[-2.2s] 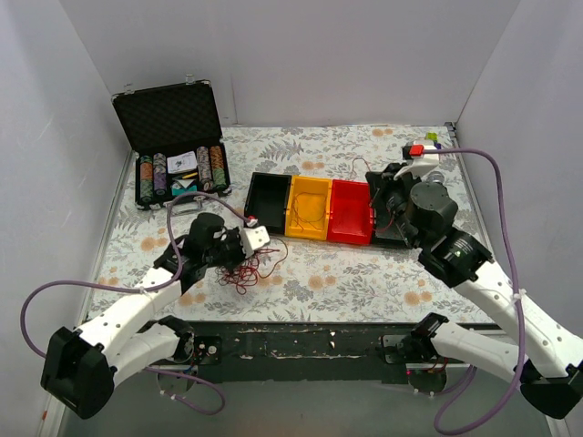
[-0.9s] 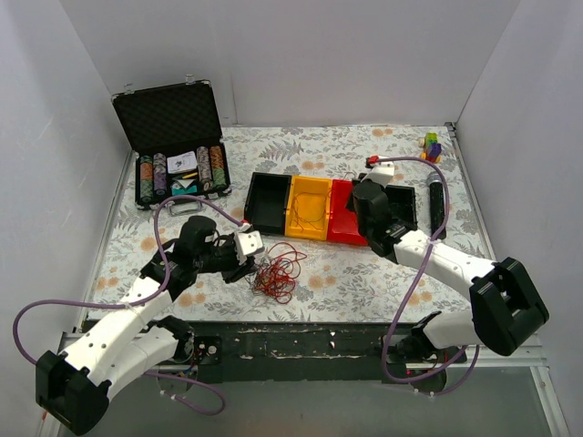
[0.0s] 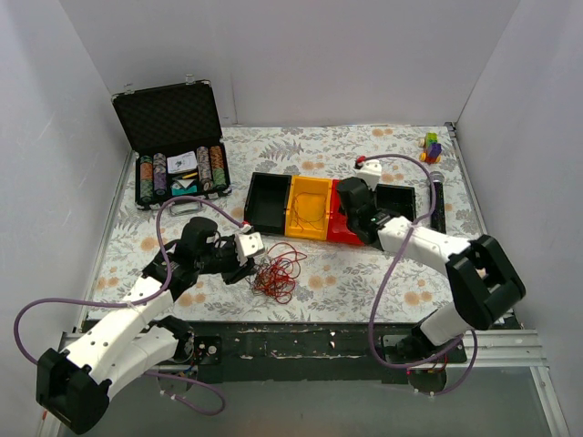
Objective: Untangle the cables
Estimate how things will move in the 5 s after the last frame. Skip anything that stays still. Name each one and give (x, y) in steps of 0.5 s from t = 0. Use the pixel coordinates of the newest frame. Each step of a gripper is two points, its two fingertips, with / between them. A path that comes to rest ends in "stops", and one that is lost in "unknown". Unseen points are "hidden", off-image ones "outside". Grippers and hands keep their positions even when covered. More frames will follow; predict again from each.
thin red cable: (278, 272) (278, 272) (278, 272) (278, 272) (278, 273) (281, 275) (286, 273) (293, 263) (331, 245) (324, 254) (314, 264)
tangle of thin dark cables: (262, 275) (262, 275) (262, 275) (262, 275) (263, 275) (264, 277) (263, 275) (260, 268) (254, 268) stops
robot's left gripper: (254, 260)/(257, 270) (252, 261)/(256, 271) (251, 264)/(255, 274) (249, 262)/(256, 280) (251, 255)/(258, 273) (261, 261)/(268, 282) (261, 275)/(261, 277) (248, 276)/(248, 278) (241, 277)/(242, 279) stops
robot's right gripper: (350, 197)/(350, 197) (340, 195)/(350, 197) (341, 188)/(348, 190) (295, 251)/(308, 244) (283, 265)/(295, 257) (289, 263)/(289, 263) (313, 260)/(313, 260) (363, 233)/(363, 233) (458, 191)/(458, 191) (454, 182)/(454, 182) (356, 263)/(361, 262)

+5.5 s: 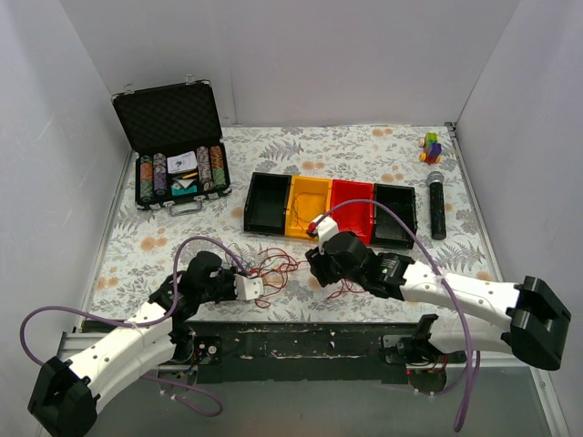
thin red cable: (305, 273) (306, 273) (313, 269) (340, 265) (401, 238) (393, 225) (365, 194) (299, 161) (277, 153) (295, 156) (326, 153)
thin red cable: (271, 273) (272, 273) (278, 270) (290, 267) (290, 283) stops
tangle of thin dark cables: (251, 269) (251, 269) (251, 269) (253, 274) (256, 283) stops
robot's left gripper: (240, 279)/(240, 281) (240, 280)/(240, 282) (241, 280)/(241, 283) (242, 283)/(242, 285) (237, 286)/(238, 288) (238, 280)/(238, 283) (239, 259)/(245, 282) (236, 256)/(244, 280) (235, 258)/(243, 280) (238, 263)/(245, 283) (241, 259)/(248, 280)
robot's right gripper: (311, 270)/(324, 259) (304, 269)/(314, 260) (324, 250)/(324, 250) (381, 231)/(381, 231) (443, 204)/(443, 204) (421, 195)/(421, 195) (384, 142)/(384, 142) (304, 110)/(304, 110) (283, 101)/(283, 101) (306, 89)/(306, 89) (347, 105)/(347, 105)

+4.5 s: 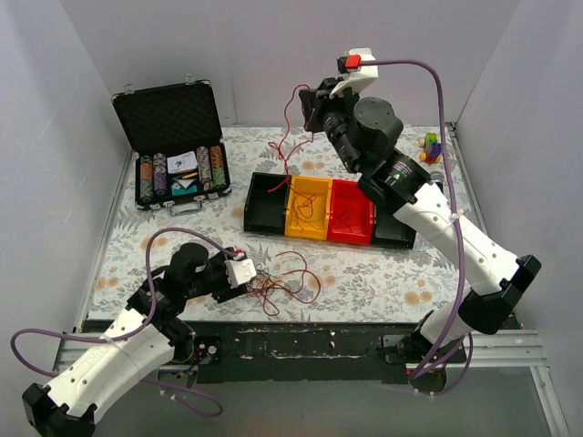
thin red cable: (292, 156) (324, 153) (343, 162) (349, 187) (352, 209) (351, 212) stops
robot's left gripper: (238, 263)/(244, 284) (241, 259)/(248, 280) (244, 259)/(251, 280) (245, 257)/(253, 278) (244, 257)/(252, 278) (244, 258)/(252, 278) (244, 257)/(252, 278) (244, 257)/(252, 278) (244, 257)/(252, 278) (241, 240)/(256, 272) (235, 226)/(253, 260)
robot's right gripper: (303, 90)/(303, 90) (343, 104)/(343, 104) (368, 113)/(368, 113) (372, 152)/(372, 152) (387, 175)/(387, 175) (392, 178)/(392, 178) (374, 179)/(374, 179) (363, 191)/(363, 191) (352, 212)/(352, 212) (344, 198)/(353, 198) (332, 179)/(352, 178)

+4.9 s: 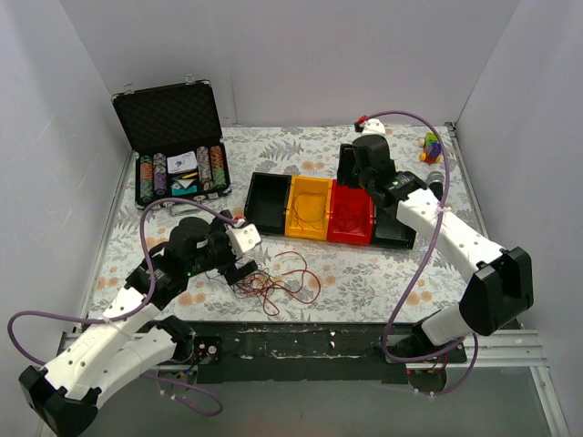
thin red cable: (287, 284) (287, 284) (287, 284) (287, 284) (286, 283) (284, 279) (302, 265) (322, 257) (384, 227) (439, 236) (413, 237)
tangle of thin dark cables: (252, 280) (252, 280) (252, 280) (252, 282) (254, 282) (251, 285) (243, 288) (242, 288) stops
robot's left gripper: (237, 230)/(254, 263) (224, 225)/(242, 260) (228, 250)/(243, 284) (251, 251)/(267, 280) (257, 257)/(270, 283) (253, 282)/(254, 286) (243, 285)/(243, 287) (239, 285)/(240, 287) stops
robot's right gripper: (337, 173)/(355, 173) (324, 216)/(346, 210) (298, 290)/(315, 275) (296, 303)/(311, 289) (298, 301)/(302, 297) (307, 284)/(307, 284) (363, 261)/(363, 261) (411, 246)/(411, 246) (461, 211)/(461, 211) (409, 220)/(409, 220) (407, 204)/(407, 204)

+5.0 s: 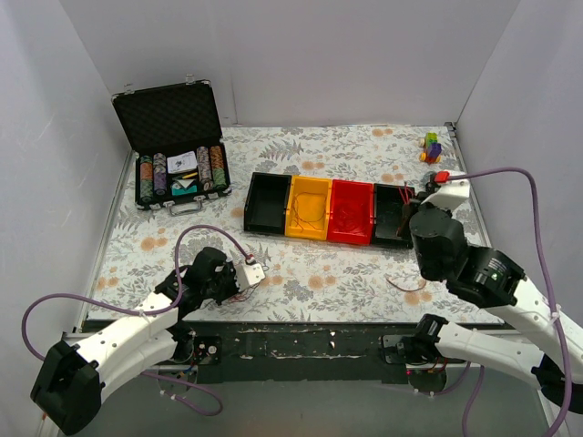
thin red cable: (412, 240) (434, 189) (436, 154) (442, 131) (401, 137) (358, 142) (357, 147) (361, 150) (353, 161) (356, 176) (362, 189)
robot's right gripper: (406, 204)/(406, 204) (463, 140)/(463, 140) (454, 99)/(454, 99) (502, 45)/(502, 45) (434, 52)/(434, 52) (368, 70)/(368, 70) (379, 69)/(379, 69) (390, 61)/(390, 61) (375, 99)/(375, 99) (384, 162)/(384, 162) (384, 197)/(384, 197)

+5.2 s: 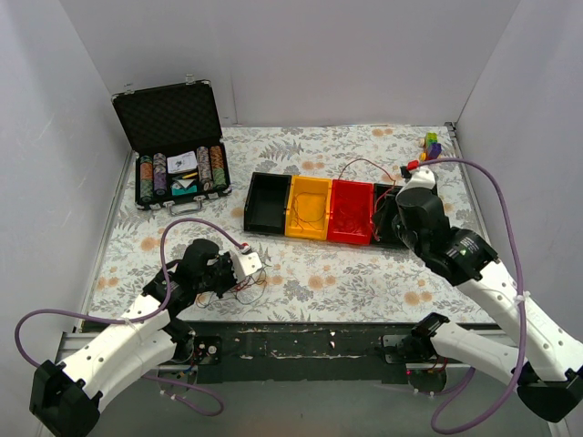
thin red cable: (365, 195) (357, 216) (350, 235) (349, 232) (349, 219) (349, 213) (353, 211) (358, 210) (360, 208) stops
robot's right gripper: (373, 216)/(373, 216) (360, 240)/(360, 240) (352, 266)/(352, 266) (345, 249)/(345, 249) (343, 211)/(343, 211) (327, 201)/(327, 201) (339, 196)/(339, 196) (336, 199)/(346, 200) (339, 178)/(358, 179) (364, 184)/(379, 184) (365, 180)/(376, 180)

